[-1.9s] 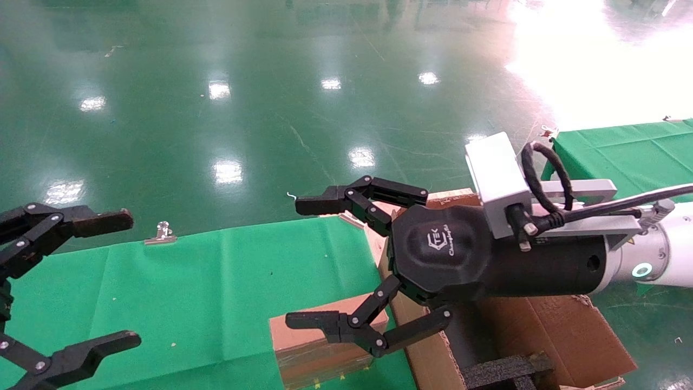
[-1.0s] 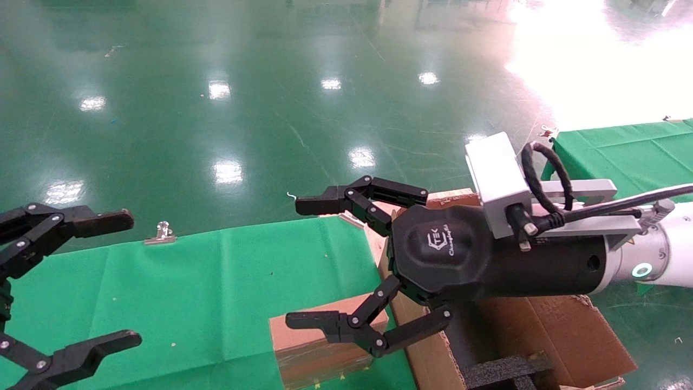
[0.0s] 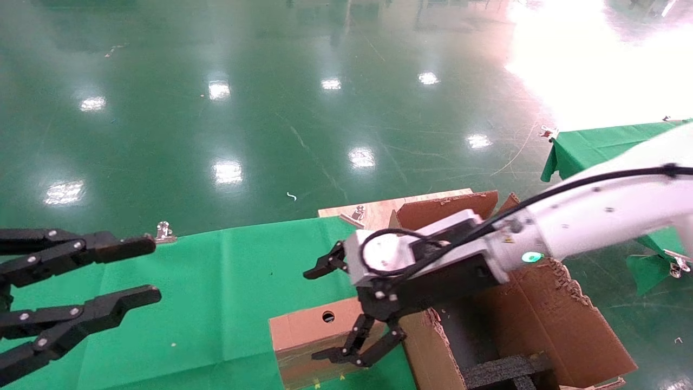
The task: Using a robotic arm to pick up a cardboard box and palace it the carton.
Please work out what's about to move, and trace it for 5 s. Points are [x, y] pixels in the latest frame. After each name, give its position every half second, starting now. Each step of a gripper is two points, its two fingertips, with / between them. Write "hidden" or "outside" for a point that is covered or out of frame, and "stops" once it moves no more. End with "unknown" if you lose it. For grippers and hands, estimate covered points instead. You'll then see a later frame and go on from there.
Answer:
small brown cardboard box: [328, 341] [328, 341] [328, 341] [328, 341] [328, 339] [329, 326] [338, 248] [378, 198] [434, 193] [509, 208] [527, 230]
robot's left gripper: [73, 313]/[69, 260] [78, 292]/[77, 277] [78, 287]/[78, 281] [77, 297]/[75, 272] [69, 323]/[64, 253] [55, 345]/[50, 242] [50, 352]/[46, 239] stops
robot's right gripper: [316, 351]/[307, 288] [330, 347]/[314, 294] [341, 347]/[320, 299] [339, 346]/[320, 301] [334, 340]/[321, 311] [330, 327]/[324, 311] [337, 242]/[332, 227] [364, 169]/[358, 153] [424, 171]/[420, 156] [508, 198]/[505, 183] [525, 218]/[528, 205]

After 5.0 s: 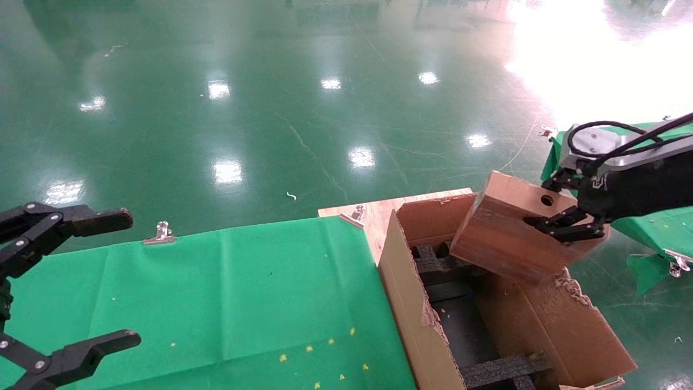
small brown cardboard box: [527, 230] [542, 247] [535, 260] [538, 261] [529, 264] [537, 266] [537, 274] [535, 284] [530, 294] [522, 302] [516, 307]
robot's right gripper: [525, 218]/[528, 205] [539, 231]/[547, 222] [541, 242]/[551, 236] [539, 243]/[549, 238] [533, 243]/[543, 239] [537, 246]/[548, 242] [541, 252]/[552, 248] [540, 264]/[550, 260] [531, 277]/[541, 274] [521, 289]/[532, 286] [514, 297]/[523, 294]

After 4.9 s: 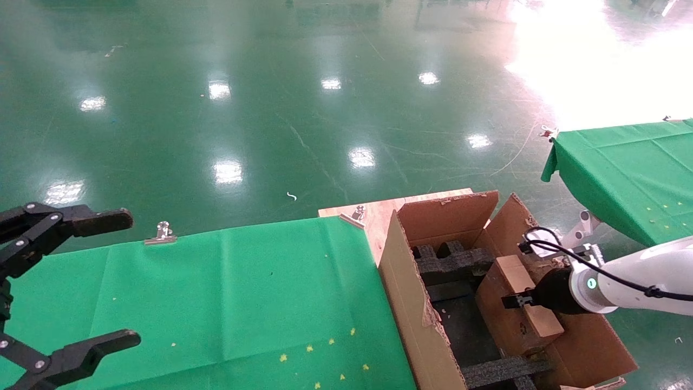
small brown cardboard box: [516, 307] [514, 309] [510, 312] [503, 314] [495, 316] stops
robot's right gripper: [515, 295]/[524, 292] [510, 302]/[520, 299] [510, 303]/[522, 299] [505, 297]/[528, 290] [479, 247]/[511, 236] [419, 194]/[453, 179] [392, 186]/[424, 170] [360, 212]/[390, 190] [322, 243]/[346, 209] [292, 274]/[309, 220] [288, 307]/[293, 222]

